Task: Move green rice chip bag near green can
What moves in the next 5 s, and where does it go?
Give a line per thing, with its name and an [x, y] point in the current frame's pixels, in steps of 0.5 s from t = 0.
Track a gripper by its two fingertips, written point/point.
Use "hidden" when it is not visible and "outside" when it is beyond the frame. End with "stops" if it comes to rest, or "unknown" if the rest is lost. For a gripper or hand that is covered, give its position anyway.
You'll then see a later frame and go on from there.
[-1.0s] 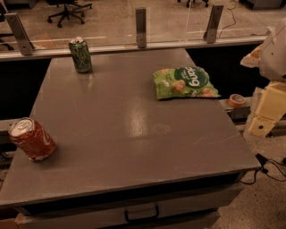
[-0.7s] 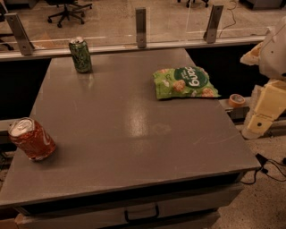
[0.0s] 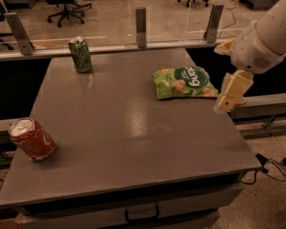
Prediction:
green rice chip bag: [185, 83] [185, 83] [185, 83] [185, 83] [185, 83] [186, 73] [188, 62] [180, 62] [158, 59] [135, 57] [124, 59]
robot gripper: [218, 112]/[215, 50] [194, 104]/[194, 50] [183, 99]/[184, 54] [179, 96]/[180, 61] [174, 93]/[176, 68] [176, 81]/[177, 61] [177, 69]/[179, 55] [170, 69]/[172, 54] [149, 66]/[151, 51] [127, 63]/[129, 50] [115, 65]/[117, 52]

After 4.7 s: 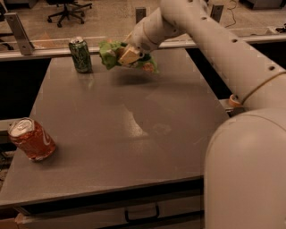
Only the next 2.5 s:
green rice chip bag: [128, 57] [122, 60] [117, 64] [113, 67] [112, 68] [111, 69]
robot gripper: [119, 62]/[122, 49] [113, 66]/[115, 53] [107, 70]/[109, 57] [106, 71]/[110, 53] [116, 66]/[126, 34] [126, 60]/[142, 15]

